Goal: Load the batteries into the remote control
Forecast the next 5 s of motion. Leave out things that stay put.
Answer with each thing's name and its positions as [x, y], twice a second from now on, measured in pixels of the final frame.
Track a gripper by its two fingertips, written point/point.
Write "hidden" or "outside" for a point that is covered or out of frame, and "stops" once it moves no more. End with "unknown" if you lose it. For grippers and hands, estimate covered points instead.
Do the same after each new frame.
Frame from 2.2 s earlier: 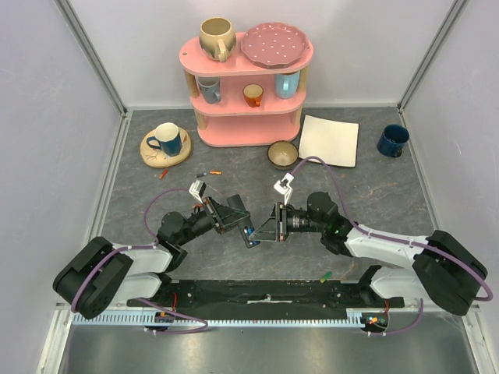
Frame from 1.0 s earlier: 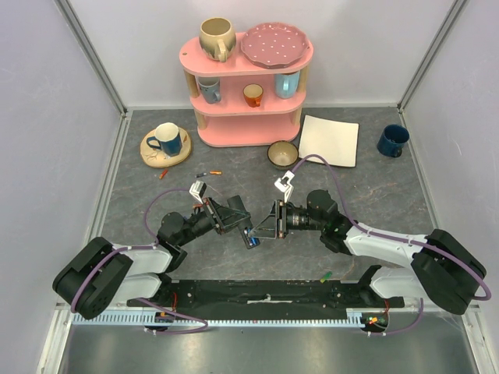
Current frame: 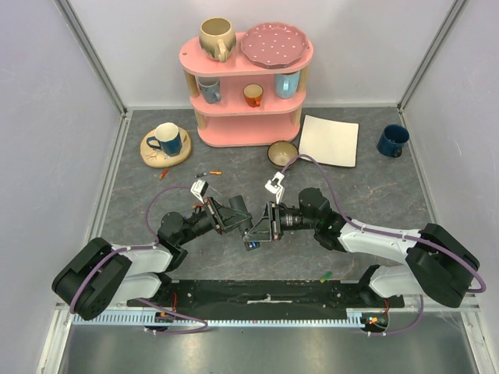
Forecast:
black remote control: [245, 223] [244, 223] [243, 224] [241, 228] [240, 229] [240, 229] [240, 229] [240, 229] [243, 223] [249, 213] [254, 207]
blue battery: [253, 239] [253, 239] [251, 240] [249, 244] [248, 245] [248, 245] [248, 245] [248, 245] [252, 238] [259, 226] [265, 220]
black battery cover: hidden hidden hidden [320, 206] [320, 206] [320, 206] [320, 208] [319, 211] [311, 207] [292, 210] [280, 220]
robot's left gripper: [251, 215]/[251, 214] [251, 215]/[251, 214] [251, 215]/[251, 214] [247, 220]/[247, 220] [246, 222]/[246, 221] [246, 222]/[246, 221] [246, 222]/[247, 222] [247, 222]/[247, 222] [248, 217]/[248, 216] [255, 203]/[255, 202] [259, 199]/[259, 198]
robot's right gripper: [244, 238]/[246, 237] [243, 237]/[248, 235] [269, 201]/[281, 196] [312, 203]/[332, 203] [310, 206]/[330, 206] [312, 203]/[328, 204] [313, 203]/[327, 203] [315, 203]/[325, 204] [311, 202]/[321, 202] [287, 204]/[296, 200] [274, 215]/[283, 209]

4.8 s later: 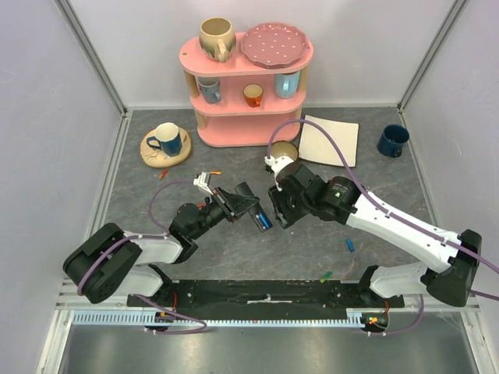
black battery cover: [282, 219] [274, 222] [267, 222] [264, 221] [264, 222] [265, 223] stops
robot's right gripper: [278, 215]/[287, 209] [268, 219]/[277, 213] [263, 221]/[272, 215] [260, 219]/[269, 213] [261, 220]/[270, 215] stops

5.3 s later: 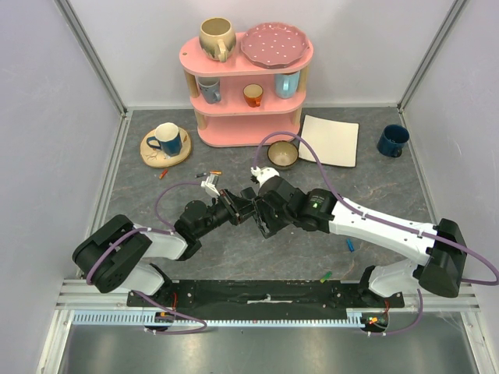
robot's left gripper: [263, 204]/[264, 203] [264, 206]/[265, 205] [265, 207]/[266, 205] [266, 207]/[267, 206] [270, 206]/[270, 205] [271, 206]/[271, 205] [272, 209]/[272, 208] [267, 205]/[268, 204] stops
robot's right gripper: [261, 224]/[270, 219] [261, 224]/[270, 220] [262, 225]/[270, 220] [262, 225]/[272, 220] [260, 227]/[272, 220] [257, 228]/[274, 218] [254, 219]/[276, 207] [278, 214]/[298, 210] [267, 224]/[278, 221] [265, 229]/[271, 227] [263, 229]/[266, 228]

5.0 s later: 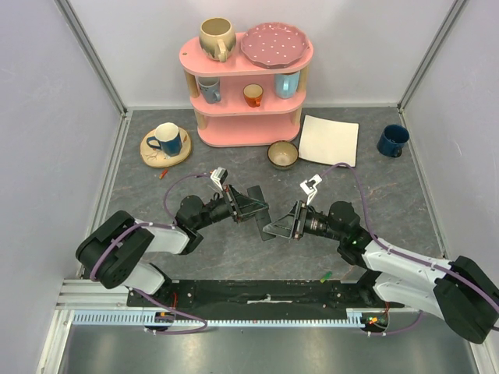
black remote control: [261, 213] [261, 213] [261, 213] [261, 214] [260, 214] [260, 213] [262, 215] [265, 223] [266, 220] [267, 213] [267, 212]
black battery cover: [266, 229] [266, 229] [266, 229] [266, 230] [266, 230] [266, 229] [267, 231] [268, 239] [269, 237] [271, 231] [271, 230]
robot's left gripper: [268, 205]/[268, 204] [268, 206]/[268, 204] [268, 206]/[268, 205] [269, 207]/[269, 206] [268, 208]/[268, 207] [268, 206]/[268, 205] [269, 208]/[269, 207] [273, 217]/[273, 216] [275, 216]/[275, 215] [274, 203]/[274, 203] [275, 203]/[275, 203]

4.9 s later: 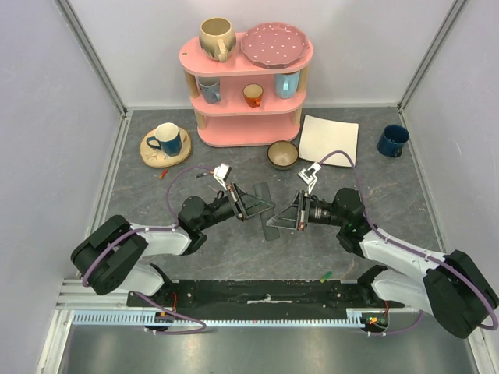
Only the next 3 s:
black remote control: [267, 211] [269, 215] [287, 178] [310, 185] [313, 192] stops
black battery cover: [271, 229] [274, 233] [290, 196] hidden hidden hidden hidden
robot's left gripper: [275, 204]/[275, 203] [271, 197]/[271, 195] [238, 195]/[238, 191] [225, 204]/[229, 200] [223, 210]/[229, 206] [222, 211]/[229, 207] [221, 214]/[229, 210]
robot's right gripper: [267, 222]/[267, 222] [269, 226]/[270, 226] [287, 189]/[288, 189] [337, 196]/[339, 195] [330, 200]/[331, 199] [323, 202]/[324, 202] [305, 206]/[316, 201]

